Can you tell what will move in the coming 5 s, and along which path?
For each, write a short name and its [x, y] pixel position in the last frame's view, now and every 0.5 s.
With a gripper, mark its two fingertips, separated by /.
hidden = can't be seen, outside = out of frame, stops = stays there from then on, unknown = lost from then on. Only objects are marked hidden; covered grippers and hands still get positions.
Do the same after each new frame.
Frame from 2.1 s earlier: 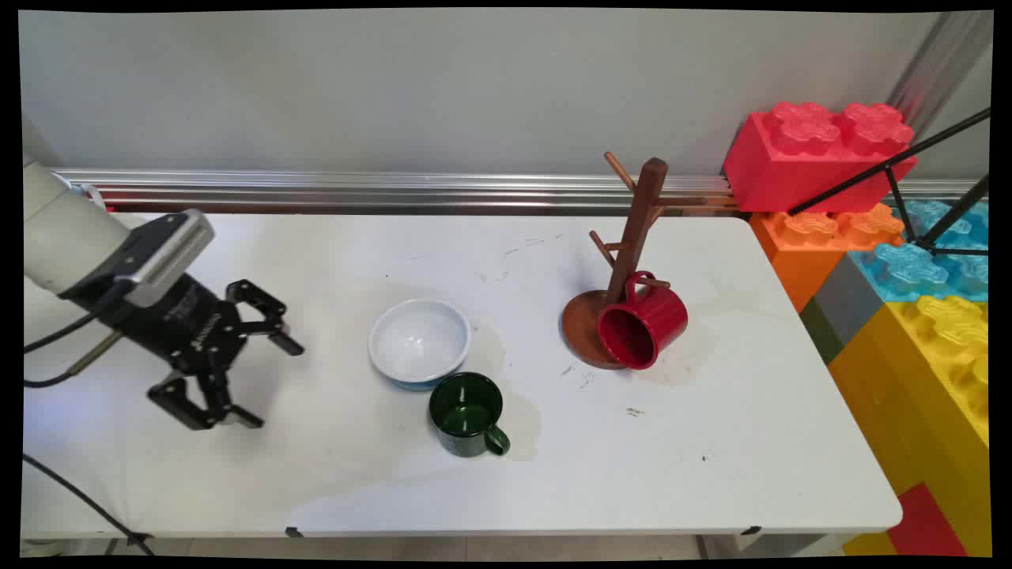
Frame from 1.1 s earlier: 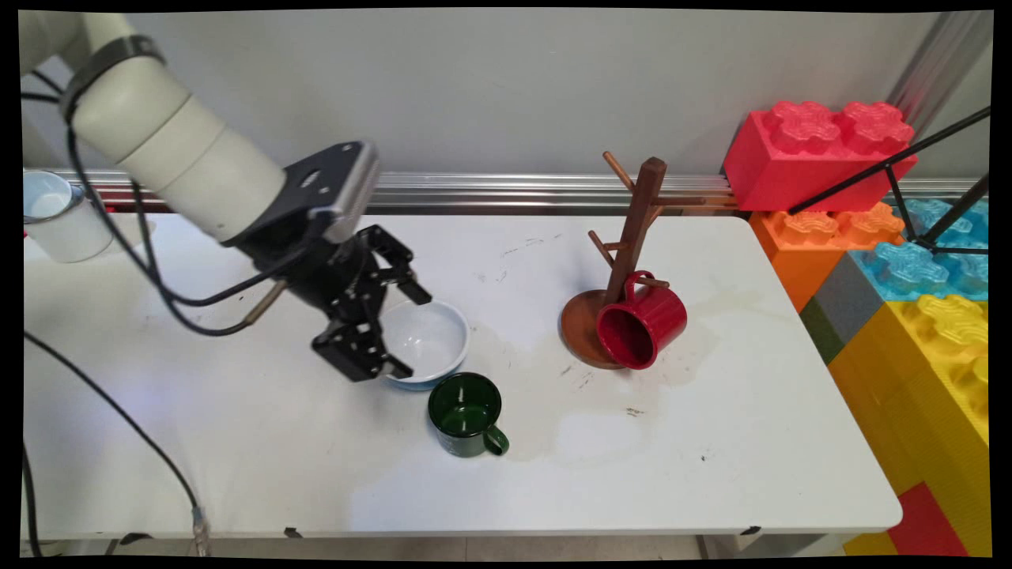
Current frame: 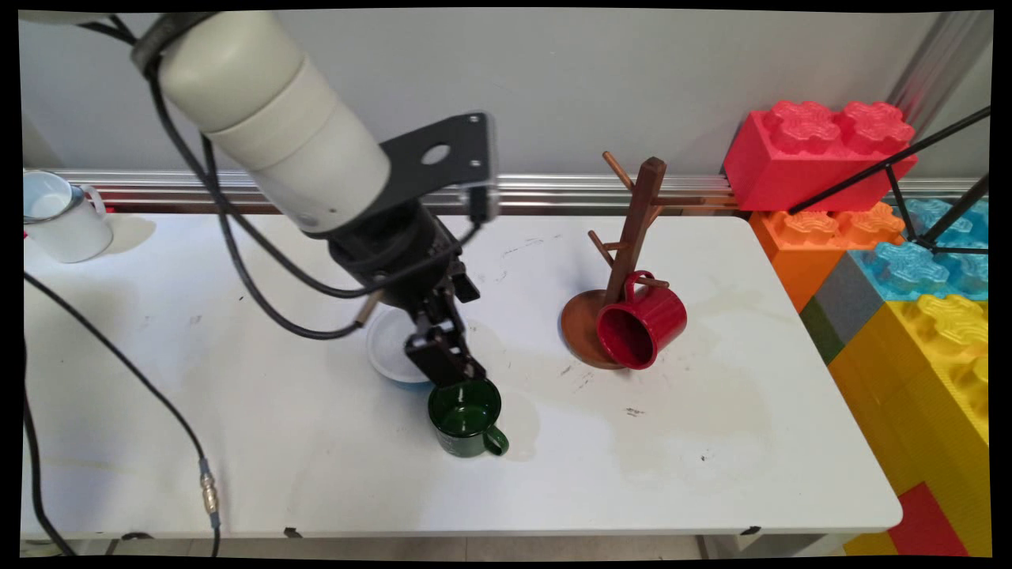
robot gripper: [481, 376]/[474, 297] [530, 400]/[516, 319] [600, 400]/[577, 327] [656, 393]/[623, 330] [677, 379]/[635, 323] [687, 370]/[641, 318] [691, 363]/[644, 314] [695, 353]/[646, 307] [693, 338]/[646, 299] [690, 328]/[646, 295] [689, 321]/[648, 294]

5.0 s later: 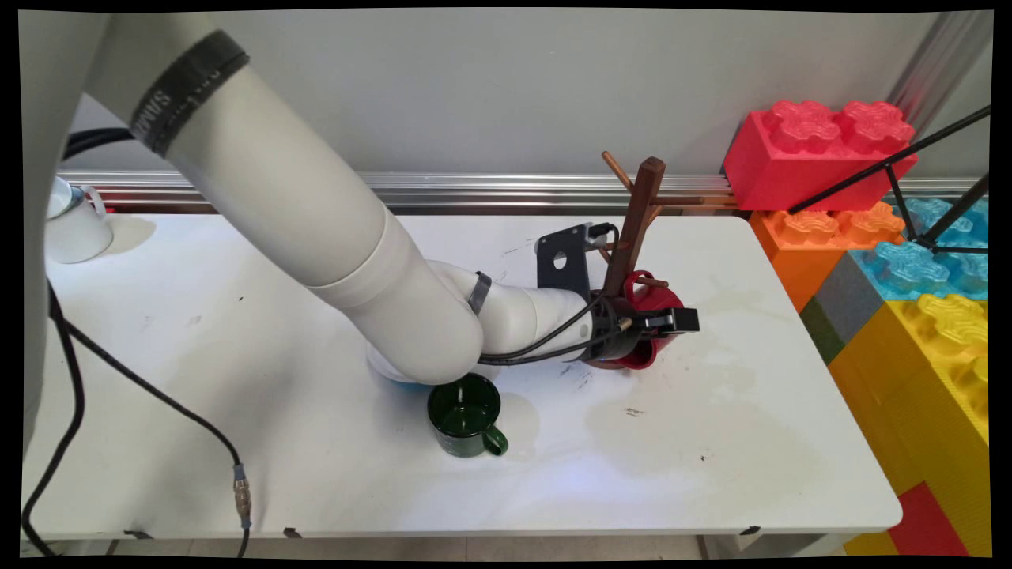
red mug: [642, 324] [640, 324] [632, 327] [642, 321] [655, 313] [676, 326] [687, 329] [681, 318] [675, 306] [640, 291] [576, 260]
robot gripper: [689, 321]/[648, 294] [678, 315]/[657, 309] [670, 319]/[651, 314] [676, 310]/[658, 307] [685, 300]/[667, 299] [705, 318]/[686, 315] [717, 325]/[696, 320] [713, 315]/[693, 311] [710, 306]/[691, 302] [677, 298]/[660, 291] [608, 275]/[594, 265]

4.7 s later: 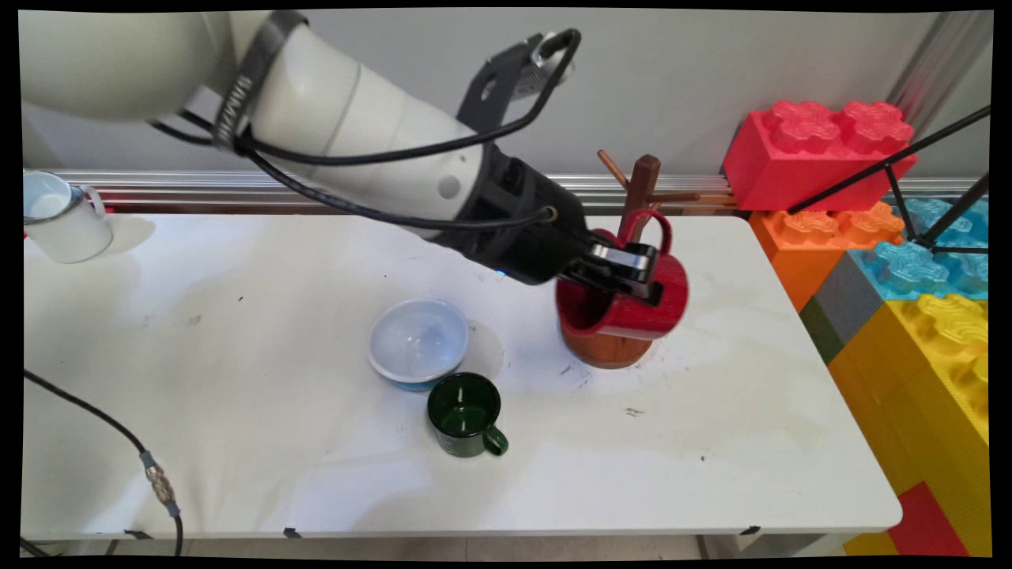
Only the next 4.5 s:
red mug: [623, 284] [553, 248] [490, 214] [460, 194] [457, 199] [470, 227] [482, 255] [492, 275] [498, 286] [501, 292]
robot gripper: [659, 296]/[644, 286] [583, 265]/[570, 255] [513, 238]/[503, 226] [475, 222]/[468, 208] [465, 225]/[462, 208] [476, 251]/[473, 234] [487, 277]/[484, 261] [494, 296]/[492, 281] [497, 308]/[495, 292] [498, 315]/[496, 299]

